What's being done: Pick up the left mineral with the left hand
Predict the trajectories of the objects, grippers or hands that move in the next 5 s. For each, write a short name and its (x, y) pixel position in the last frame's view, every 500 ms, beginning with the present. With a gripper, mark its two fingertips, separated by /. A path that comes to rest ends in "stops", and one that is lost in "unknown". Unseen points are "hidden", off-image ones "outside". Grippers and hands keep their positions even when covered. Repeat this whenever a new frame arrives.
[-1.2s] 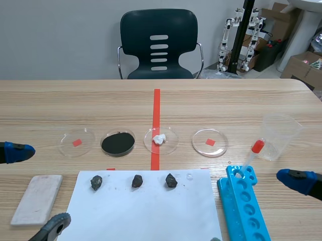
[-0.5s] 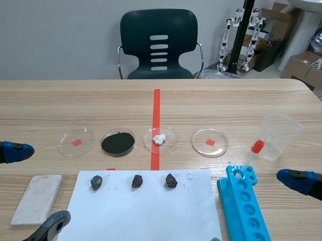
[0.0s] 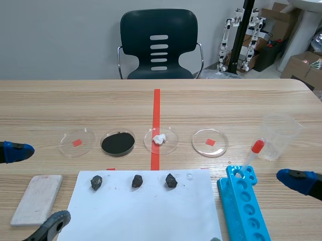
robot's left gripper: (32, 156)/(64, 208) (25, 146)/(59, 190) (35, 158)/(68, 192) (47, 163)/(85, 172) (49, 174)/(94, 170) (59, 159)/(107, 156) (60, 179)/(106, 171) (77, 178)/(120, 175) (80, 179)/(122, 177) (84, 182)/(112, 181) (89, 183)/(104, 183)

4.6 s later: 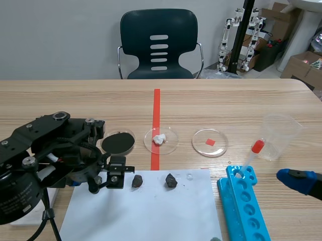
dark rough mineral: (96, 182) hidden hidden hidden hidden hidden (132, 147) (131, 153) (130, 157) stops
robot's left gripper: (85, 182)/(111, 181) (89, 184)/(104, 183) (96, 186)/(106, 185) (100, 182)/(107, 181) (107, 153)/(114, 152) (76, 130)/(84, 129) (117, 132)/(125, 136) (130, 156)/(137, 165) (128, 153)/(135, 162) stops

